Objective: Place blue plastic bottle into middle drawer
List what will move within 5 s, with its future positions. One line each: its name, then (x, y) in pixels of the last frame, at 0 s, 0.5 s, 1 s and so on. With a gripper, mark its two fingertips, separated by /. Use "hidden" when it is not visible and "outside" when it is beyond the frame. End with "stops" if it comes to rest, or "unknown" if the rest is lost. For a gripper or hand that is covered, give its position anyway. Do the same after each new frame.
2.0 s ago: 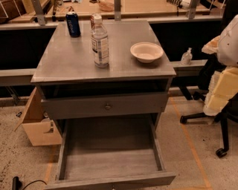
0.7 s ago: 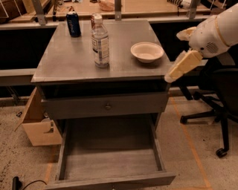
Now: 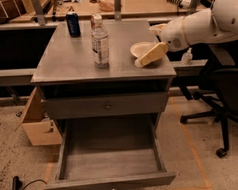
clear plastic bottle with white cap: (100, 44) (100, 44) (100, 44) (100, 44) (100, 44) (100, 44) (100, 43) (102, 44) (106, 46) (108, 51) (107, 61)
robot gripper with yellow fingers: (137, 64)/(150, 29) (135, 62)/(148, 28) (134, 63)/(147, 29) (125, 60)/(141, 31) (112, 58)/(128, 31) (100, 54)/(115, 31) (93, 45)/(103, 32) (95, 47)/(104, 32) (100, 50)/(109, 34) (103, 56)/(112, 38) (100, 67)/(109, 48)

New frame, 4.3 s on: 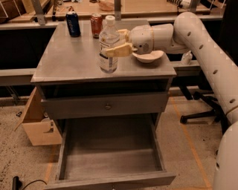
clear plastic bottle with white cap: (109, 47) (107, 58) (106, 68) (102, 84) (96, 113) (95, 116) (94, 125) (93, 132) (90, 137) (87, 146) (85, 153)
robot gripper with yellow fingers: (104, 52)/(112, 35) (101, 63)/(110, 45) (98, 74)/(108, 55) (95, 91)/(104, 71) (90, 119)/(97, 99) (88, 122)/(96, 103) (87, 130)/(95, 112) (86, 137)/(93, 120) (84, 143)/(90, 126) (81, 152)/(87, 136) (79, 158)/(84, 142)

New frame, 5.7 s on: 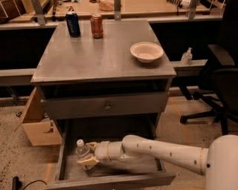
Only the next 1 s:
robot gripper with yellow fingers: (78, 162)/(84, 145) (82, 170)/(92, 139) (90, 174)/(106, 135)

